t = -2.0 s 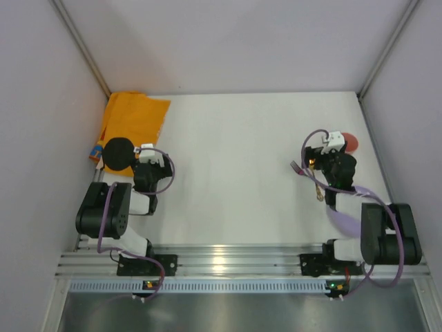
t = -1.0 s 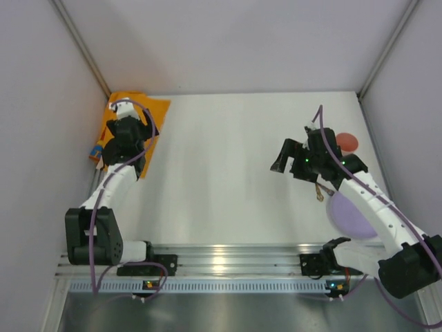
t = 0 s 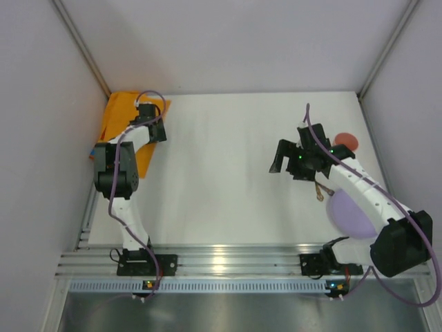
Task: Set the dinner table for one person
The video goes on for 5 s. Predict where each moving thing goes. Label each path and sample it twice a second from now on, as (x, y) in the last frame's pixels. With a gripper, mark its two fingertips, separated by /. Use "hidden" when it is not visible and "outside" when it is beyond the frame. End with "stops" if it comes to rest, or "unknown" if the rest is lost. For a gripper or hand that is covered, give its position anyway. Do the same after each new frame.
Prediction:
orange Mickey Mouse placemat: (130, 133) (130, 133) (139, 133) (179, 133) (190, 134) (191, 134) (193, 135) (209, 154) (220, 159) stops
robot's left gripper: (141, 143)/(159, 140) (146, 137)/(152, 136) (159, 131)/(159, 131) (234, 124)/(256, 122) (170, 122)/(191, 113) (151, 153)/(172, 145) (147, 154)/(167, 146) (149, 158)/(168, 148) (149, 161)/(168, 151) (153, 158)/(172, 147) (155, 162)/(174, 152)
robot's right gripper: (271, 170)/(294, 177) (269, 165)/(292, 171) (273, 166)/(295, 172) (275, 175)/(298, 182) (264, 162)/(285, 169) (243, 160)/(259, 167) (242, 171)/(242, 171) (273, 192)/(273, 192) (281, 178)/(305, 180) (299, 168)/(325, 169) (303, 174)/(321, 177)

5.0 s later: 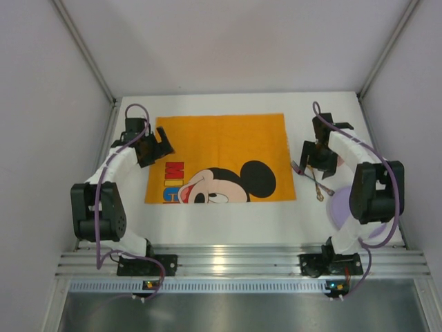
purple metal fork: (311, 178) (311, 178) (311, 178) (309, 184) (305, 187) (289, 168) (260, 155) (252, 155) (220, 152) (177, 161) (173, 157)
robot's left gripper: (155, 162)/(174, 152) (155, 162)/(174, 152) (155, 165)/(174, 155) (156, 168)/(174, 157) (156, 166)/(174, 155) (156, 165)/(175, 154) (219, 163)/(235, 163) (250, 173)/(251, 173) (226, 171)/(226, 171) (179, 179)/(179, 179) (174, 173)/(174, 173)
robot's right gripper: (304, 174)/(322, 178) (297, 178)/(312, 180) (295, 172)/(309, 174) (299, 178)/(306, 179) (303, 186)/(303, 186) (292, 169)/(293, 169) (259, 152)/(260, 152) (253, 152)/(253, 152) (243, 146)/(262, 155) (251, 152)/(270, 161) (255, 159)/(274, 167)

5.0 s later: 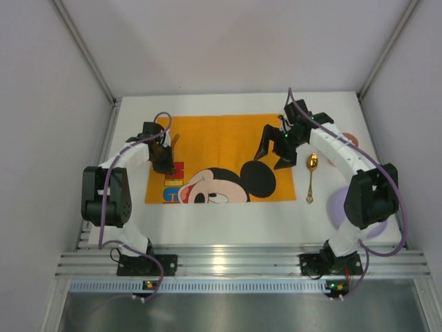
gold spoon: (311, 176) (311, 176) (311, 176) (311, 176) (312, 177) (304, 168) (274, 156) (271, 159) stops
pink cup: (342, 149) (342, 149) (342, 149) (345, 150) (344, 153) (340, 160) (338, 166) (346, 175) (339, 178) stops
robot's left gripper: (174, 173)/(175, 173) (148, 168)/(169, 162) (157, 162)/(177, 154) (157, 163)/(177, 156) (156, 162)/(176, 156) (156, 161)/(176, 154) (155, 161)/(176, 154) (155, 166)/(175, 160) (160, 170)/(179, 163) (165, 169)/(183, 162) (164, 172)/(182, 165)
robot's right gripper: (255, 160)/(274, 168) (268, 158)/(287, 167) (305, 173)/(320, 180) (310, 172)/(320, 175) (314, 176)/(314, 176) (306, 161)/(306, 161) (274, 152)/(274, 152) (266, 147)/(283, 147) (316, 150)/(335, 151) (325, 172)/(343, 169) (331, 178)/(345, 175)

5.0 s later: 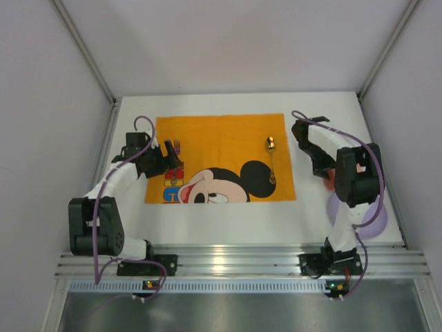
pink cup: (341, 177) (344, 160) (285, 128) (270, 116) (273, 118) (274, 124) (274, 123) stops
robot's left gripper: (164, 172)/(182, 165) (164, 172)/(182, 165) (166, 173)/(184, 165) (164, 165)/(183, 158) (164, 168)/(182, 160) (165, 168)/(183, 160) (167, 169)/(185, 160) (170, 166)/(187, 157) (177, 163)/(195, 156) (187, 165)/(205, 159) (189, 166)/(207, 161)
robot's right gripper: (332, 178)/(345, 175) (349, 165)/(350, 165) (292, 126)/(293, 126) (278, 124)/(279, 124) (279, 126)/(280, 126) (281, 132)/(282, 133) (272, 124)/(283, 131) (269, 113)/(280, 121) (281, 93)/(292, 101) (342, 161)/(352, 170) (336, 187)/(344, 193)

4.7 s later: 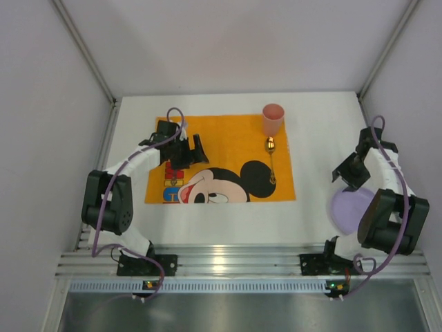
lavender plate: (358, 212) (359, 212) (358, 208) (345, 195) (334, 189) (326, 190) (317, 184) (282, 192) (239, 155) (225, 149) (222, 155)
robot's left gripper: (190, 167)/(208, 161) (187, 166)/(206, 161) (189, 159)/(210, 156) (255, 154)/(276, 161) (299, 179)/(320, 195) (301, 186)/(301, 186) (296, 174)/(296, 174) (257, 194)/(257, 194) (207, 150)/(208, 150) (199, 161)/(208, 159) (185, 143)/(207, 139)
robot's right gripper: (335, 182)/(344, 190) (337, 193)/(341, 197) (341, 189)/(341, 189) (328, 161)/(329, 161) (320, 164)/(321, 164) (318, 167)/(318, 168) (308, 153)/(328, 173) (317, 125)/(339, 143) (320, 141)/(344, 156) (315, 149)/(339, 164) (317, 143)/(340, 156)

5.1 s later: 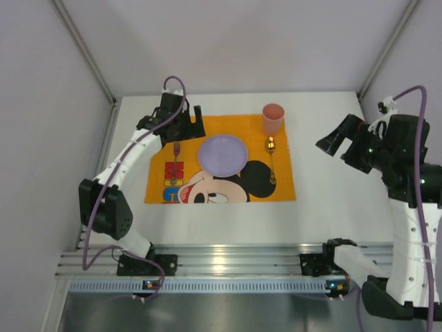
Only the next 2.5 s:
robot's left gripper: (181, 138)/(204, 133) (158, 165)/(183, 162) (136, 174)/(162, 169) (126, 175)/(151, 169) (140, 180)/(164, 176) (139, 169)/(161, 164)
robot's right gripper: (318, 143)/(342, 155) (309, 189)/(330, 194) (310, 200)/(330, 205) (317, 203)/(337, 211) (319, 200)/(339, 208) (317, 193)/(339, 201)

